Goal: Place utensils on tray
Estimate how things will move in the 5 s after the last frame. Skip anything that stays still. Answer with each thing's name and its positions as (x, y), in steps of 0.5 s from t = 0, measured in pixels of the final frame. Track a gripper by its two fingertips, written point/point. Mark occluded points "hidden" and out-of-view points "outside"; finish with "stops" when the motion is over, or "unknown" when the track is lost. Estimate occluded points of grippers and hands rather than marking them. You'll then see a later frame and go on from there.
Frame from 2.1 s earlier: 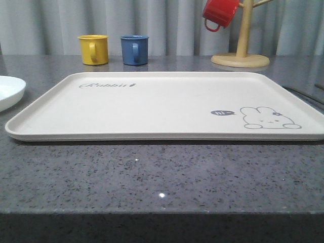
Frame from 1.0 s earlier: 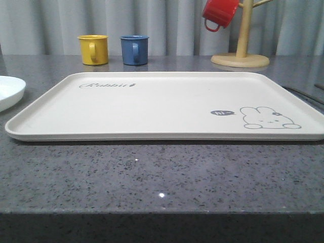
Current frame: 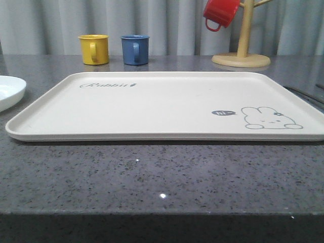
white round plate: (10, 93) (10, 93) (10, 93) (10, 93) (10, 93) (10, 93) (32, 78) (83, 52) (113, 83) (116, 97) (116, 99)
left gripper: outside outside outside (16, 97)/(0, 89) (14, 102)/(0, 93) (10, 110)/(0, 100) (40, 89)/(31, 79) (118, 51)/(104, 41) (154, 89)/(140, 80) (162, 117)/(142, 106) (160, 38)/(138, 36)

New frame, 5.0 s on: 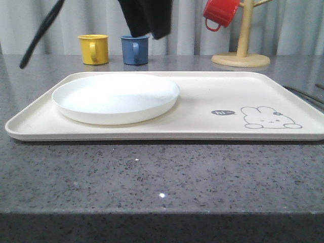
metal fork: (305, 95) (305, 95) (305, 95) (305, 95) (305, 95) (305, 95) (305, 95) (305, 95) (287, 82) (266, 67) (244, 55)
right gripper: outside outside outside outside outside outside outside (309, 102)/(316, 103) (285, 87)/(293, 87) (257, 69)/(265, 69) (229, 53)/(237, 53)

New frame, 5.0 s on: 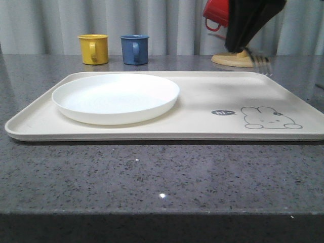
metal fork: (246, 53) (204, 98) (204, 100) (204, 104) stops
right gripper: (230, 51)/(238, 51) (195, 96)/(202, 95) (195, 99)/(203, 98) (188, 102)/(203, 101) (191, 87)/(211, 87) (226, 49)/(246, 49) (275, 4)/(294, 3) outside outside outside outside

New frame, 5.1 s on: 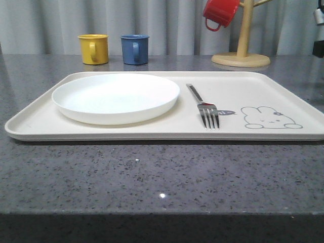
pair of metal chopsticks: hidden (305, 37) (282, 62) (260, 86) (242, 105) stops
right gripper: outside (305, 42)/(315, 42) (277, 64)/(291, 64) (250, 86)/(266, 87) (228, 103)/(248, 104) outside outside outside outside outside (322, 33)/(323, 33)

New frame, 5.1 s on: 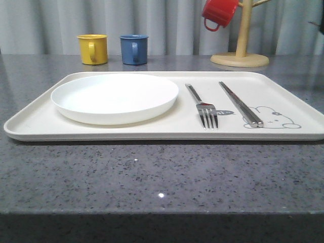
metal spoon: (317, 25) (287, 84) (279, 106) stops
right gripper: (322, 33)/(323, 33) (262, 71)/(269, 70) (255, 94)/(265, 94) (247, 93)/(266, 93) outside outside outside outside outside outside outside

